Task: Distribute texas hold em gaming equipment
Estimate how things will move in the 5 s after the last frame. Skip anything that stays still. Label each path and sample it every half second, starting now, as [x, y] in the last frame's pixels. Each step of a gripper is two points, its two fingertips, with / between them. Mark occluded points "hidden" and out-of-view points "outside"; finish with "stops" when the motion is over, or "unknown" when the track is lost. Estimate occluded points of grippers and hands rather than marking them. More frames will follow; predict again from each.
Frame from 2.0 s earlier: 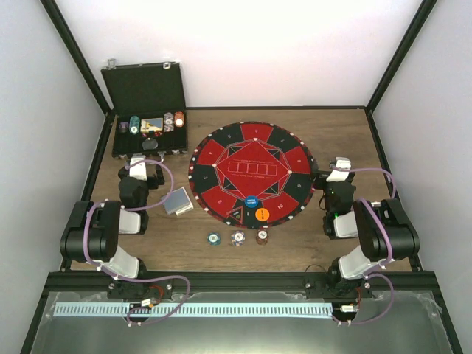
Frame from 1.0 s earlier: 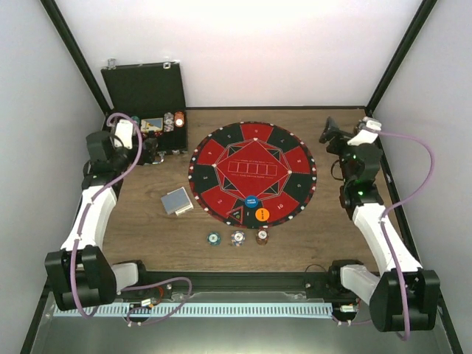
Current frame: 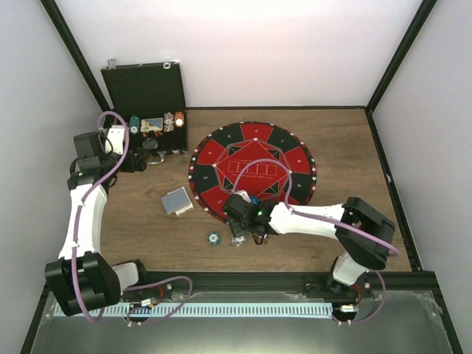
right gripper: [235, 235]/[233, 223] [234, 229]/[238, 221] [233, 226]/[240, 219] [227, 216]/[237, 210] [212, 199]/[220, 193] [214, 194]/[223, 188] [246, 207]/[258, 202] [245, 208]/[257, 203] [245, 203]/[257, 198] [246, 197]/[257, 193] [243, 211]/[254, 205]

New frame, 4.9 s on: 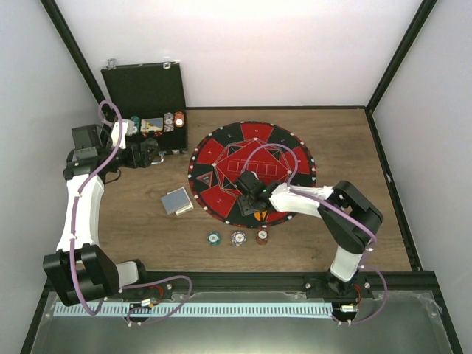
orange big blind button: [262, 215] [262, 215] [262, 215] [262, 215] [262, 215] [262, 215] hidden hidden hidden [294, 199] [294, 199]
right gripper: [243, 211]/[254, 206] [243, 208]/[254, 203] [244, 183]/[255, 178] [247, 165]/[258, 160] [251, 173]/[263, 168] [247, 213]/[259, 208] [251, 219]/[263, 214] [260, 213]/[271, 209] [281, 201]/[292, 198] [262, 194]/[275, 190] [224, 224]/[237, 217]

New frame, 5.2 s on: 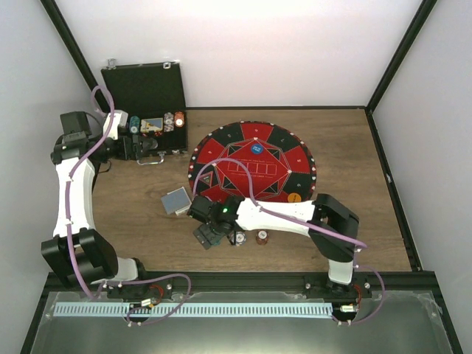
right gripper: [204, 243]/[216, 234] [206, 243]/[217, 235] [207, 243]/[217, 235] [208, 243]/[217, 235] [208, 244]/[217, 236] [208, 243]/[217, 235] [207, 242]/[216, 234] [209, 223]/[218, 215] [213, 184]/[222, 178] [209, 184]/[219, 177] [207, 183]/[218, 176]

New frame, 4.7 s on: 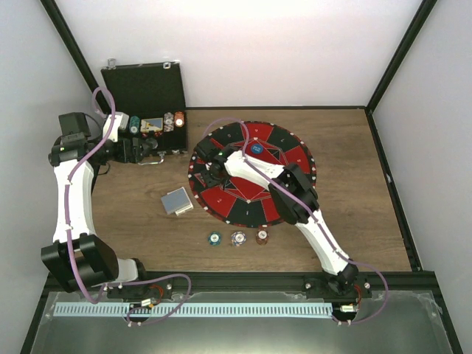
teal poker chip: [215, 238] [215, 238] hidden hidden hidden hidden hidden hidden hidden [264, 158] [264, 158]
right gripper: [208, 184]/[218, 177] [207, 183]/[218, 176] [206, 211]/[217, 204] [205, 240]/[216, 232] [206, 244]/[216, 236] [207, 244]/[216, 236] [212, 225]/[220, 218] [242, 170]/[252, 166] [252, 158]/[263, 154] [254, 154]/[264, 150] [252, 150]/[263, 146]

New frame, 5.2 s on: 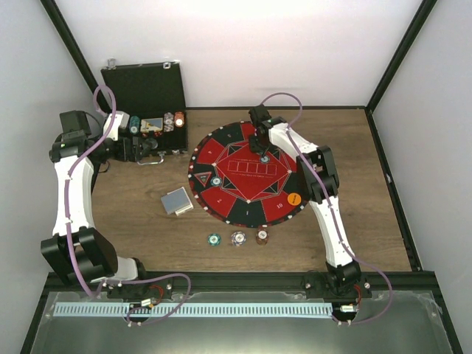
right gripper: [252, 150]/[263, 146] [252, 148]/[263, 145] [258, 156]/[269, 153] [257, 159]/[268, 156] [257, 160]/[268, 156] [259, 160]/[269, 157] [256, 159]/[267, 155] [252, 159]/[263, 155] [246, 162]/[258, 158] [223, 210]/[234, 204] [206, 246]/[217, 238]

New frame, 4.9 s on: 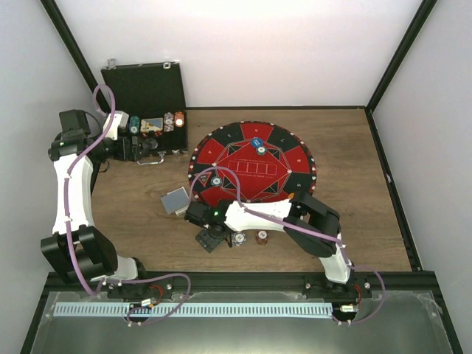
right gripper: [206, 246]/[217, 237] [208, 246]/[218, 238] [217, 240]/[226, 232] [249, 213]/[258, 208] [266, 199]/[277, 196] [267, 202]/[277, 198] [246, 203]/[259, 198] [227, 241]/[238, 232] [229, 248]/[240, 239] stops

